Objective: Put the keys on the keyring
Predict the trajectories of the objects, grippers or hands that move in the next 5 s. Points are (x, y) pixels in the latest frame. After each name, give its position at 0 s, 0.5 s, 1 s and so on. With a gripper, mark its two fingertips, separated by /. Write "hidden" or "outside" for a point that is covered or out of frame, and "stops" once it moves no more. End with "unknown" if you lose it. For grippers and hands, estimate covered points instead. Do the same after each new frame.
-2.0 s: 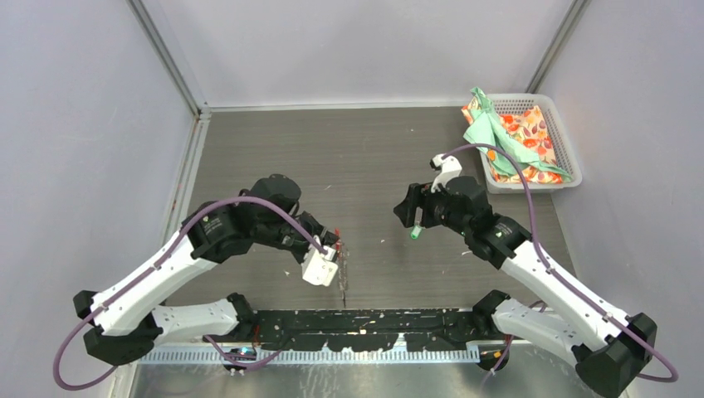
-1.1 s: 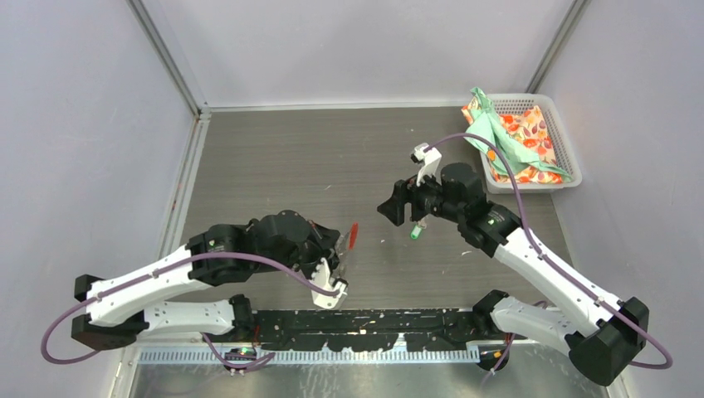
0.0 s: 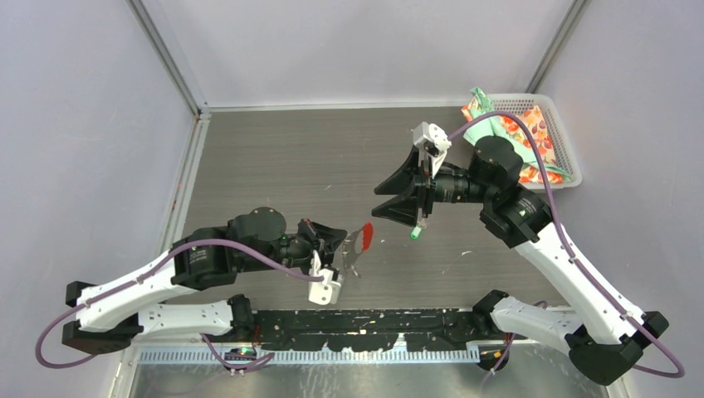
metal keyring holder with red handle: (356, 247) (353, 244) (345, 256) (350, 267) (348, 262) (343, 277) (349, 266) (347, 267) (340, 290) (337, 288) (337, 284)
key with green tag: (417, 231) (417, 231) (417, 231) (417, 231) (417, 231) (417, 231) (417, 231) hidden hidden (371, 234) (371, 234)
robot's left gripper: (347, 235)/(347, 235) (346, 235)/(346, 235) (343, 237)/(343, 238) (343, 257)/(343, 258) (343, 261)/(342, 262) (341, 261)/(340, 262) (339, 260)/(339, 261) (340, 265)/(340, 266) (336, 274)/(336, 275) stops
robot's right gripper: (373, 210)/(374, 190) (370, 212)/(373, 189) (407, 219)/(427, 220) (411, 224)/(428, 217) (413, 230)/(423, 222) (415, 225)/(421, 219) (414, 224)/(414, 224) (387, 212)/(387, 212) (385, 236)/(385, 236) (377, 235)/(380, 231) (379, 214)/(384, 211)

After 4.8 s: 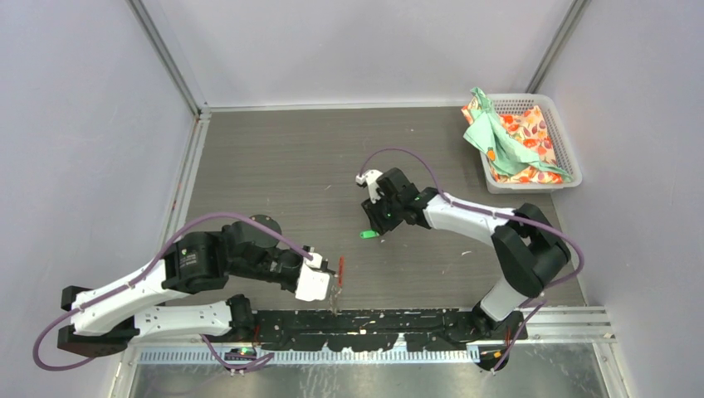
metal keyring holder with red handle: (338, 284) (336, 285) (342, 280) (345, 274) (345, 272) (345, 276) (349, 305) (355, 293) (361, 289) stops
key with green tag: (371, 234) (371, 234) (371, 234) (371, 234) hidden hidden (387, 245) (378, 272) (373, 283) (368, 283) (365, 283)
robot's left gripper: (335, 275)/(334, 275) (335, 272)/(334, 273) (335, 271)/(335, 271) (335, 271)/(335, 271) (335, 270)/(335, 271) (335, 273)/(335, 274) (349, 294)/(349, 294) (351, 290)/(351, 291) (354, 289)/(354, 289) (358, 282)/(358, 283) (358, 280)/(358, 280)
robot's right gripper: (373, 228)/(381, 221) (379, 224)/(391, 218) (378, 232)/(387, 228) (375, 233)/(380, 231) (378, 235)/(379, 234) (387, 222)/(387, 222) (390, 241)/(390, 241) (380, 264)/(380, 264) (374, 278)/(374, 278) (364, 276)/(364, 276) (367, 279)/(367, 279)

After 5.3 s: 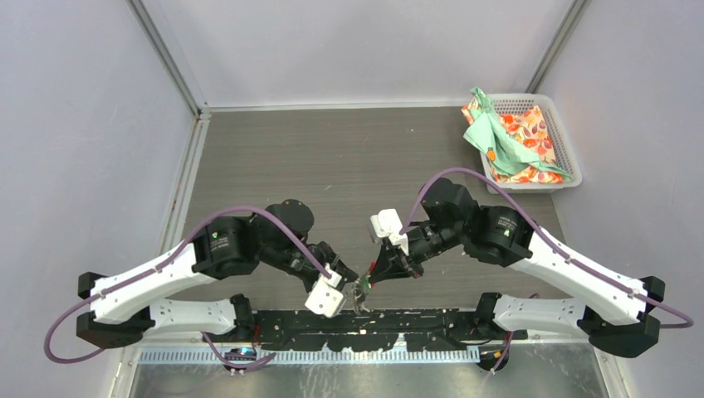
key with green tag: (366, 285) (370, 287) (372, 288) (373, 289) (374, 289) (374, 284) (373, 279) (370, 277) (368, 278) (360, 274) (361, 271)

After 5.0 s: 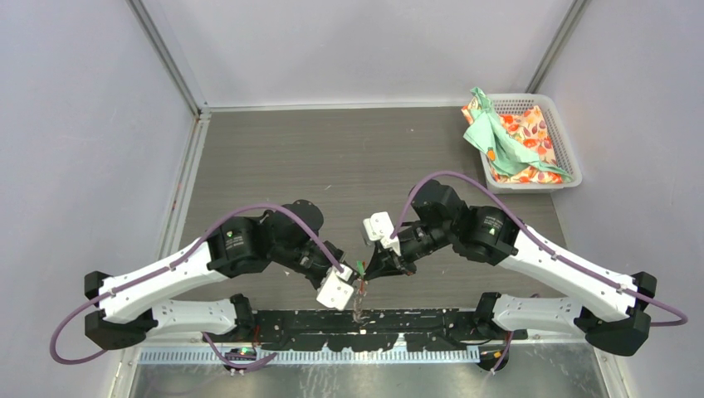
metal keyring holder with red handle: (360, 296) (363, 292) (362, 288) (361, 283) (360, 280) (360, 276) (358, 278) (359, 275) (359, 274) (374, 300) (388, 317)
robot's left gripper: (359, 277)/(359, 277) (359, 276)/(358, 277) (359, 273)/(359, 273) (358, 272)/(358, 273) (356, 268)/(356, 268) (356, 267)/(356, 267) (357, 265)/(357, 265) (357, 262)/(357, 262) (356, 255)/(356, 256) (354, 244)/(354, 245) (353, 258)/(352, 266)

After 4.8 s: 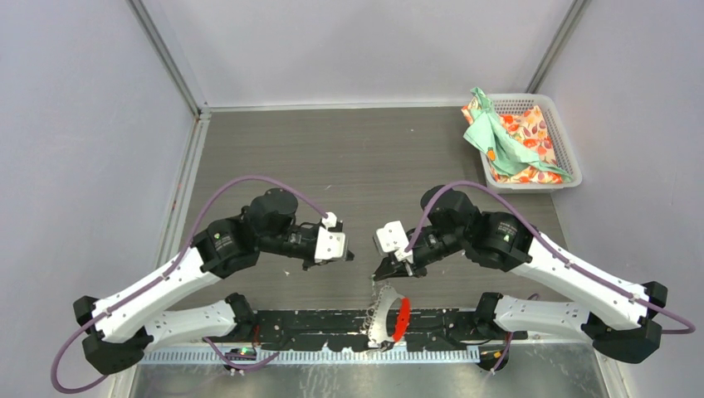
metal keyring holder with red handle: (388, 317) (388, 317) (388, 317) (388, 317) (388, 317) (386, 317) (375, 301) (363, 284) (355, 273) stops
robot's left gripper: (354, 257)/(353, 258) (351, 238)/(350, 259) (344, 230)/(344, 261) (329, 205)/(336, 240) (317, 206)/(327, 239) (316, 208)/(326, 240) (329, 229)/(332, 258) (345, 236)/(345, 252) (342, 242)/(341, 252) (342, 241)/(341, 249) (343, 248)/(343, 249)
robot's right gripper: (374, 277)/(374, 277) (387, 262)/(387, 262) (386, 242)/(412, 226) (378, 249)/(403, 244) (387, 282)/(399, 279) (389, 282)/(389, 282) (373, 259)/(373, 259) (346, 241)/(346, 241) (348, 246)/(348, 246) stops

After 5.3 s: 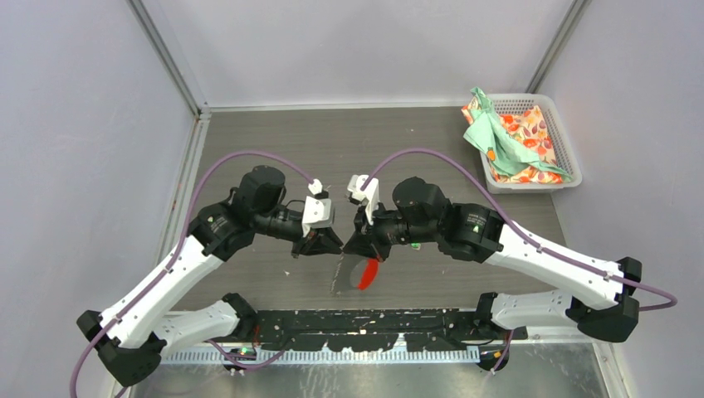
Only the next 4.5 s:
metal keyring holder with red handle: (356, 273) (359, 272) (349, 268) (350, 260) (357, 250) (360, 252) (364, 249) (369, 252) stops
robot's left gripper: (343, 247)/(342, 251) (343, 248)/(343, 248) (336, 250)/(336, 251) (345, 240)/(345, 241) (355, 240)/(355, 241) (356, 241)/(356, 242) (361, 239)/(361, 240) (368, 239)/(368, 240) stops
robot's right gripper: (345, 247)/(345, 247) (347, 245)/(347, 245) (362, 230)/(372, 216) (363, 253)/(369, 232) (373, 246)/(374, 231) (376, 251)/(376, 235) (376, 246)/(377, 226) (377, 244)/(377, 224) (385, 243)/(385, 223) (385, 234)/(387, 215)

